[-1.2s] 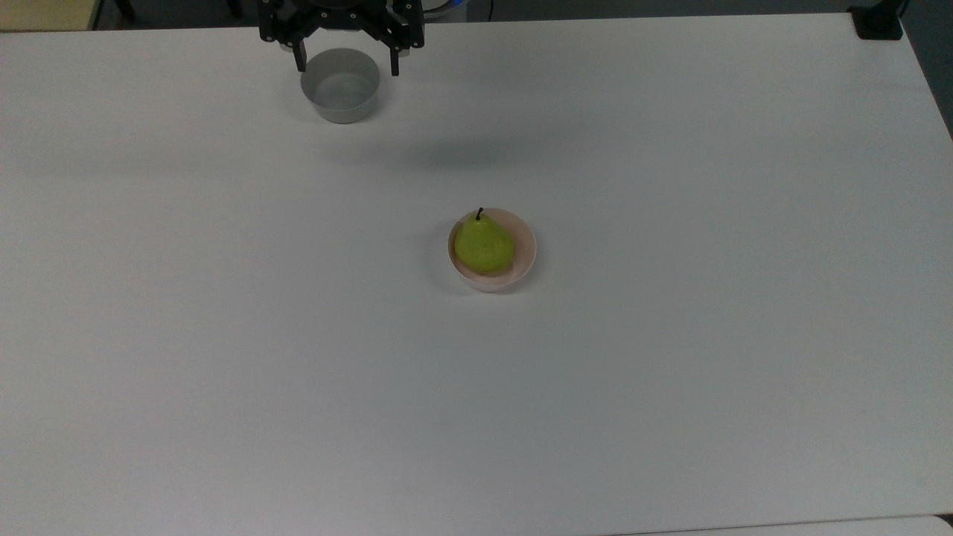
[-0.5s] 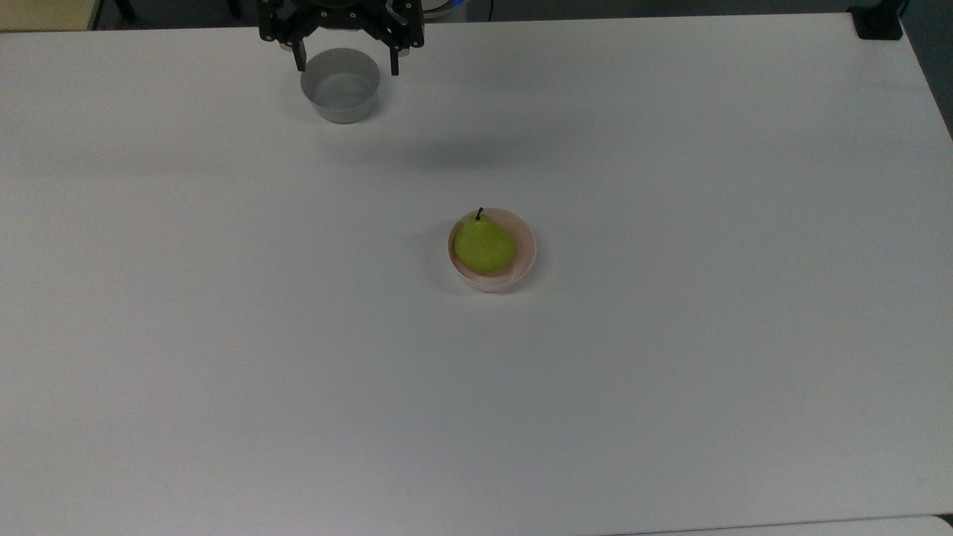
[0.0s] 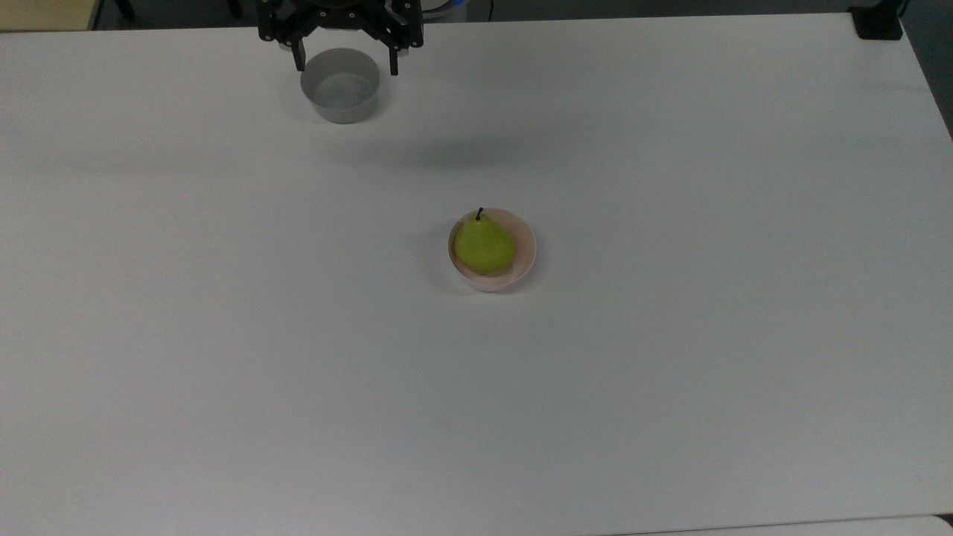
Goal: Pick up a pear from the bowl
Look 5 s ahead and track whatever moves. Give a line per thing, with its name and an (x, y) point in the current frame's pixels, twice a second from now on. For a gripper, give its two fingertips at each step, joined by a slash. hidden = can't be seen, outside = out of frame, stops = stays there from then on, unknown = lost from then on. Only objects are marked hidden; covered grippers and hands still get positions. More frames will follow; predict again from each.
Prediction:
gripper: (307, 65)/(391, 69) (355, 77)/(436, 75) (421, 100)/(501, 92) (446, 160)/(521, 150) (447, 218)/(515, 209) (449, 235)/(513, 226) (446, 241)/(508, 233) (463, 244)/(509, 238) (469, 243)/(509, 237) stops

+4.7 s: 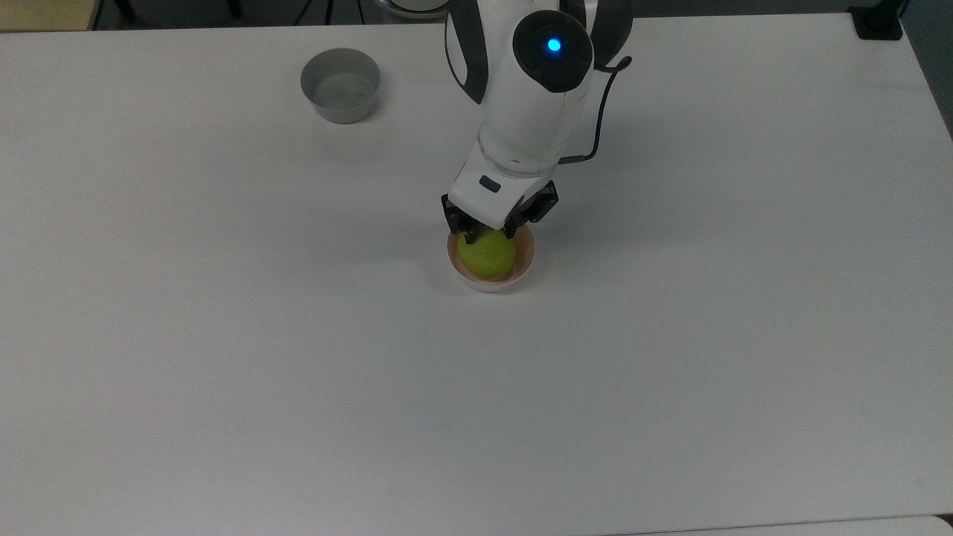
green pear: (487, 247) (487, 246) (488, 228) (475, 201) (410, 185) (290, 187) (270, 232) (272, 259) stops
gripper: (471, 242)/(508, 237) (474, 238)/(506, 234) (472, 222)/(506, 218) (472, 168)/(510, 165) (395, 168)/(434, 166) (253, 165)/(294, 164) (250, 222)/(288, 220) (251, 250)/(285, 248) (246, 252)/(290, 250) (245, 234)/(319, 229) (365, 161)/(443, 159)

